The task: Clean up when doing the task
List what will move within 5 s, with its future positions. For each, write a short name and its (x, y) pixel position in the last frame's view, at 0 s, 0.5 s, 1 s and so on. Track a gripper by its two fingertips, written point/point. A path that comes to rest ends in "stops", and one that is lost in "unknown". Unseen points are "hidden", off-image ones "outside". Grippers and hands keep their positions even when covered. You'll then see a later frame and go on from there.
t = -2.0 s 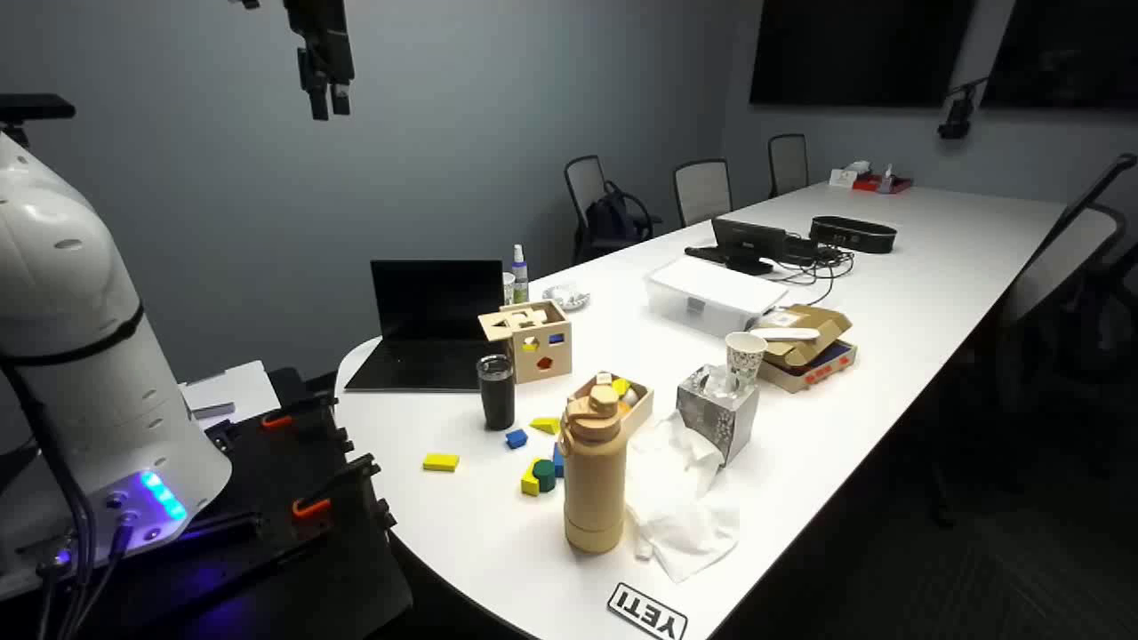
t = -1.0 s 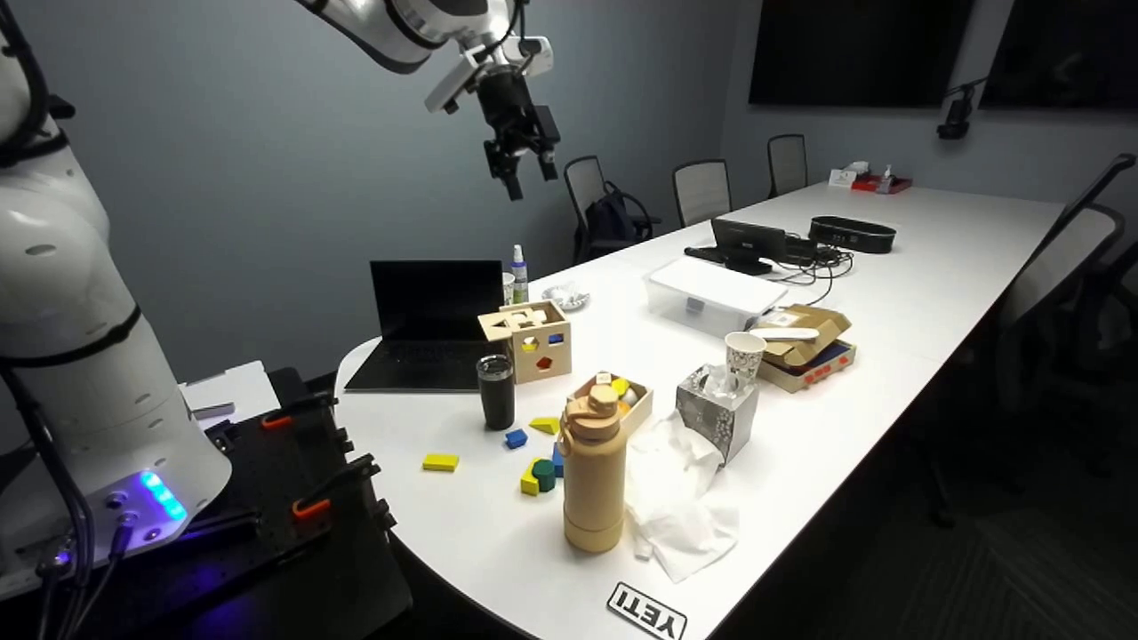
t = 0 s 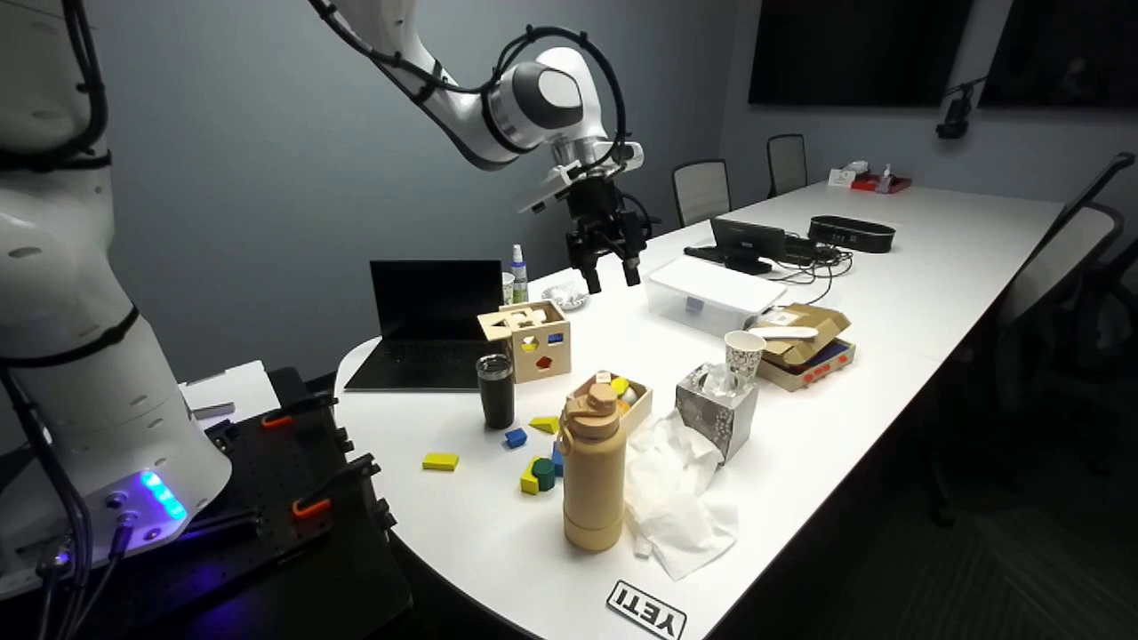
white paper tissue: (677, 492) (677, 492) (677, 492) (677, 493) (677, 495) (675, 493) (662, 460) (634, 386) (579, 326) (551, 324) (538, 317)
gripper: (633, 285)/(597, 292) (631, 301)/(594, 306) (632, 405)/(597, 401) (646, 450)/(613, 442) (651, 476)/(623, 468) (648, 475)/(638, 473) (645, 446)/(645, 446) (626, 346)/(625, 346) (575, 291)/(575, 291) (544, 297)/(544, 297) (535, 294)/(535, 294)

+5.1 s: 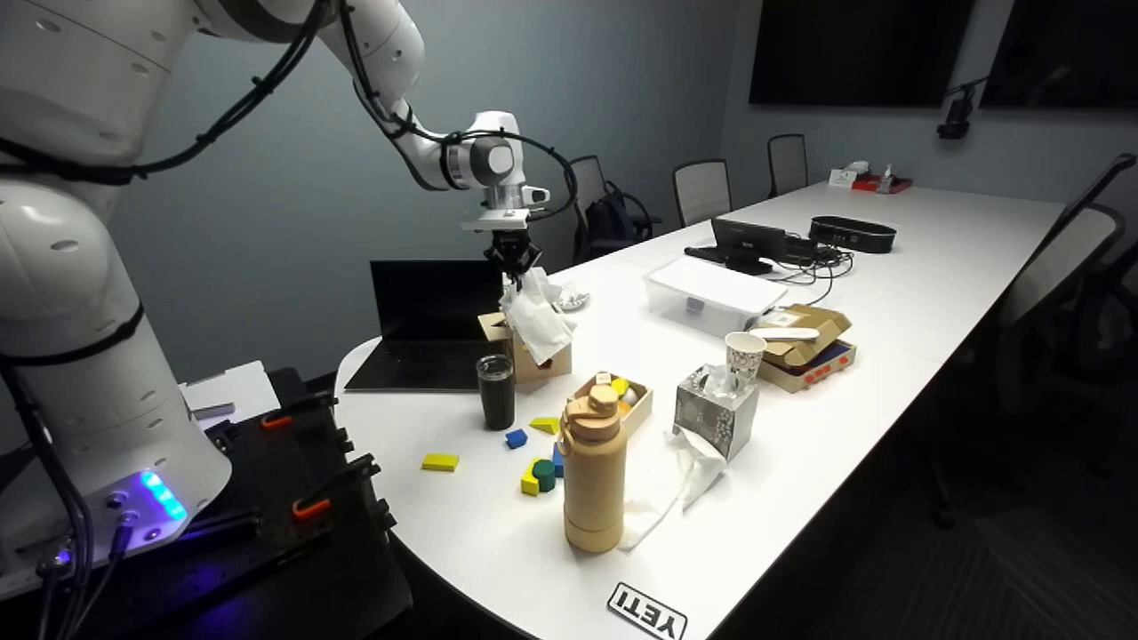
white paper tissue: (535, 315) (478, 291) (430, 286) (392, 291) (380, 303) (395, 312) (423, 314) (453, 313) (470, 315) (473, 321) (470, 328)
gripper: (519, 289)/(519, 289) (458, 266)/(458, 266) (420, 258)/(420, 258) (386, 264)/(386, 264) (372, 275)/(371, 275) (403, 292)/(403, 292) (432, 296)/(432, 296) (462, 288)/(462, 288) (474, 295)/(474, 295) (470, 308)/(469, 308) (471, 322)/(471, 322)

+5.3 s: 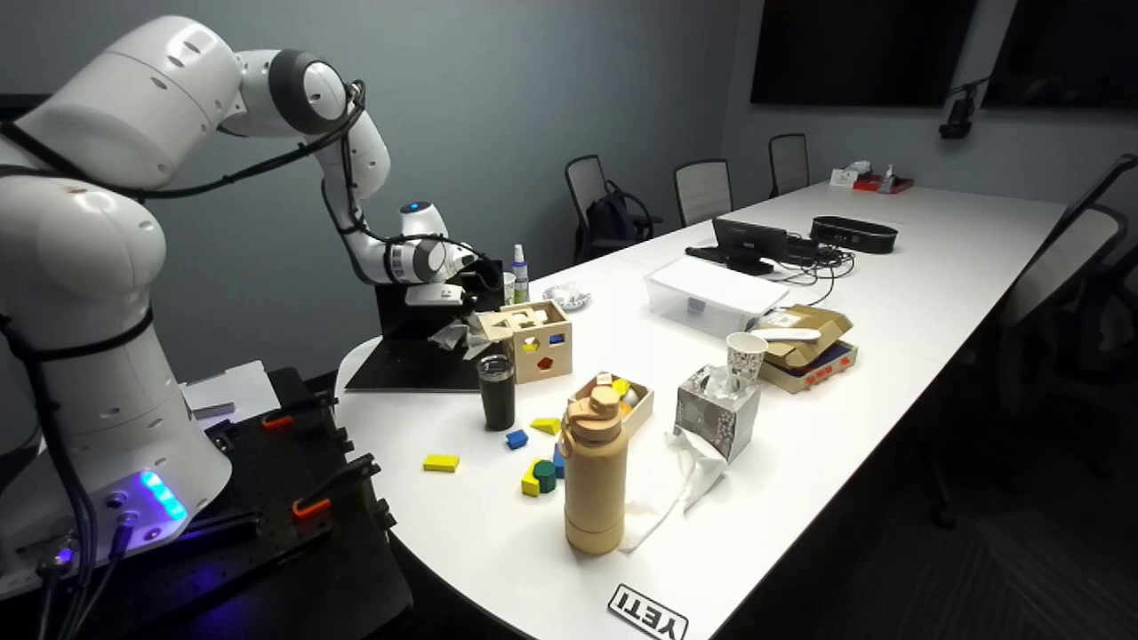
white paper tissue: (468, 332) (448, 332) (416, 329) (391, 326) (386, 316) (397, 300) (426, 292) (462, 286) (518, 262) (599, 264) (644, 319)
gripper: (466, 322)/(465, 322) (441, 320)/(441, 320) (411, 315)/(411, 314) (386, 311)/(385, 311) (384, 299)/(384, 299) (397, 280)/(396, 280) (423, 270)/(423, 270) (459, 272)/(459, 272) (511, 239)/(510, 239) (597, 234)/(597, 235) (641, 285)/(641, 286)

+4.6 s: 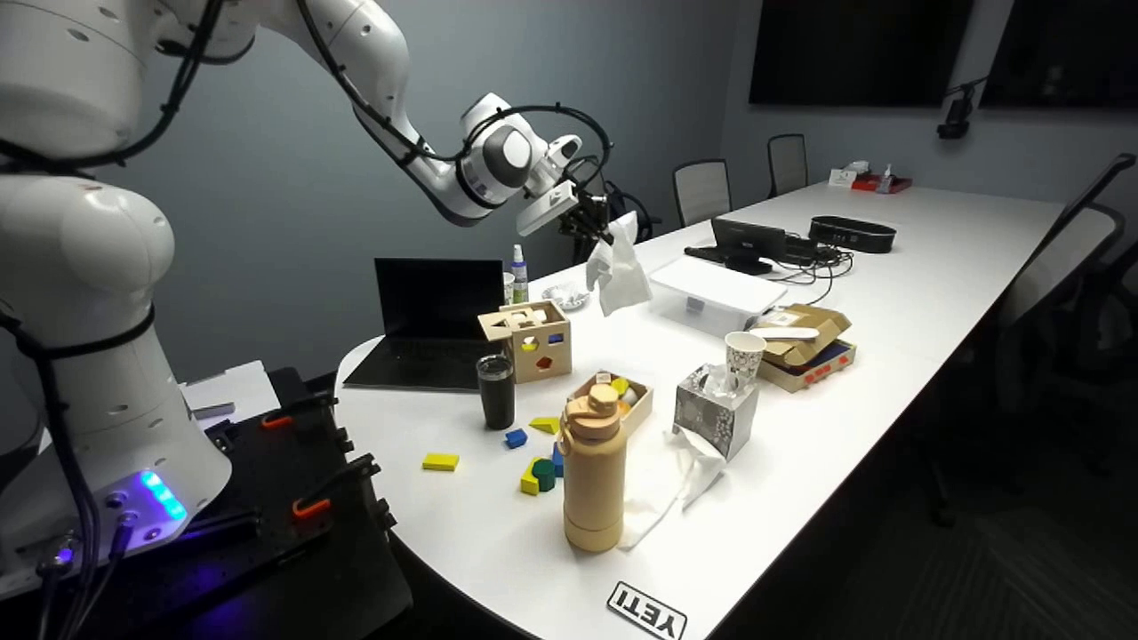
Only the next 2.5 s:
white paper tissue: (617, 267) (650, 332) (655, 397) (659, 441) (663, 455) (663, 455)
gripper: (611, 240)/(611, 241) (644, 301)/(644, 301) (643, 364)/(643, 364) (648, 389)/(640, 395) (641, 347)/(618, 364) (581, 273)/(554, 287)

